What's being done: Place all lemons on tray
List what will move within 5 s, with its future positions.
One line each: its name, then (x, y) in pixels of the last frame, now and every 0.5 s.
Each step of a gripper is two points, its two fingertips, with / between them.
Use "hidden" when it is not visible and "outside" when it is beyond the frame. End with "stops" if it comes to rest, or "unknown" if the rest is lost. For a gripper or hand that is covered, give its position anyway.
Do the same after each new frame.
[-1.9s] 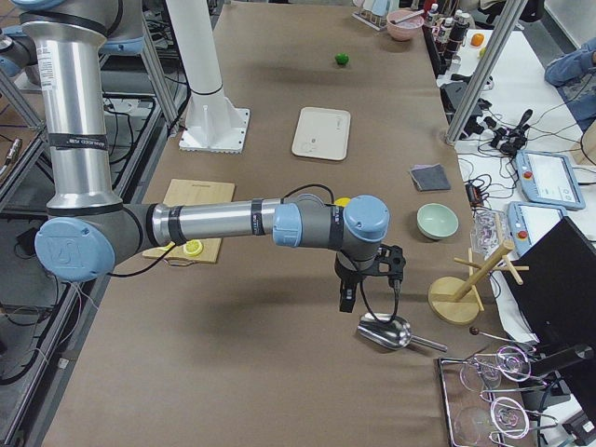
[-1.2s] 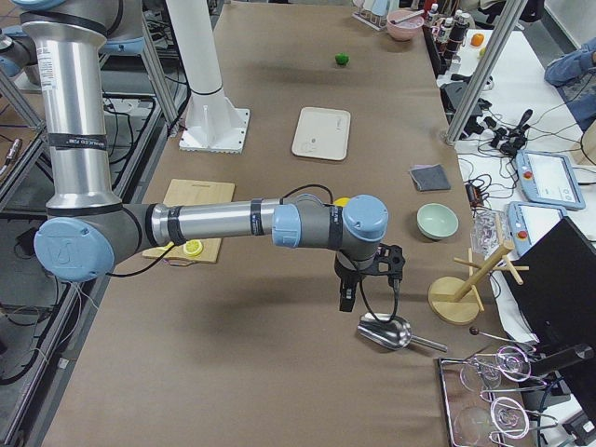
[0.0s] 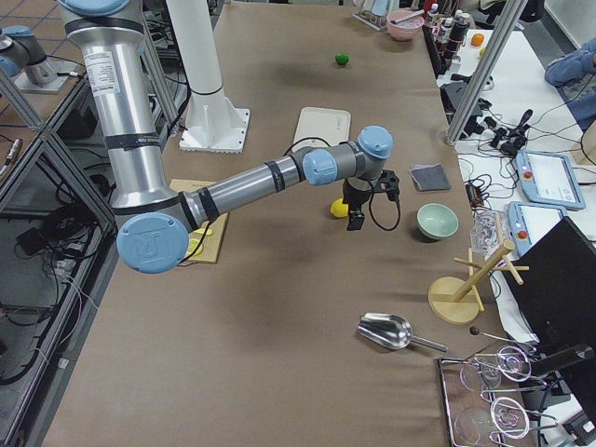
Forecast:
yellow lemon: (341, 208) (341, 208) (341, 208) (341, 208) (341, 208) (341, 208) (341, 208) (342, 208) (349, 181) (351, 158) (345, 142)
green lime: (342, 59) (342, 59) (342, 59) (342, 59) (342, 59) (341, 59) (341, 58) (340, 58) (336, 71) (333, 79) hidden
right gripper: (354, 230)/(355, 223) (353, 221)/(352, 211) (352, 211)/(350, 199) (354, 213)/(350, 200) (354, 215)/(350, 202) (353, 215)/(349, 202) (352, 215)/(348, 203) (351, 215)/(346, 203) (358, 188)/(352, 177) (360, 165)/(354, 154) (356, 149)/(348, 139)
left gripper: outside outside (351, 58)/(351, 51) (351, 59)/(351, 52) (346, 63)/(347, 55) (341, 65)/(342, 56) (340, 64)/(342, 55) (339, 62)/(341, 54) (333, 76)/(337, 67) (329, 94)/(333, 85) (327, 119)/(330, 111)

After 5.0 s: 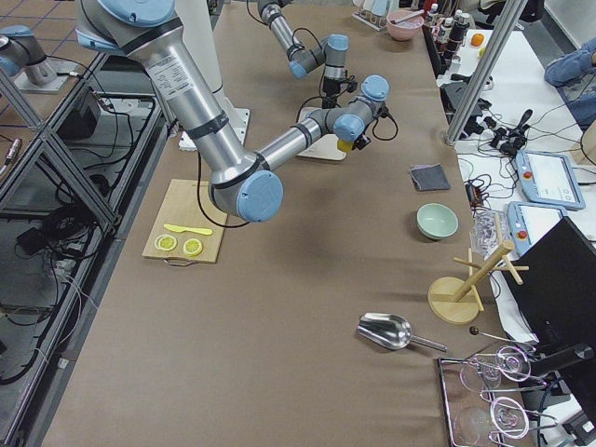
yellow lemon: (346, 142) (340, 140) (334, 137) (328, 141) (328, 142) (329, 143) hidden (329, 143) stops
right gripper: (356, 149)/(348, 139) (349, 145)/(342, 135) (343, 142)/(336, 133) (338, 145)/(331, 135) (350, 144)/(343, 136) (365, 147)/(359, 141) (368, 175)/(362, 171) (376, 213)/(371, 209) (371, 244)/(369, 239) (366, 274)/(366, 268) (358, 290)/(359, 284)
left gripper: (327, 119)/(330, 111) (323, 115)/(325, 106) (320, 108)/(322, 100) (329, 81)/(331, 74) (340, 45)/(341, 39) (347, 13)/(347, 7) (335, 11)/(336, 7) outside outside outside outside

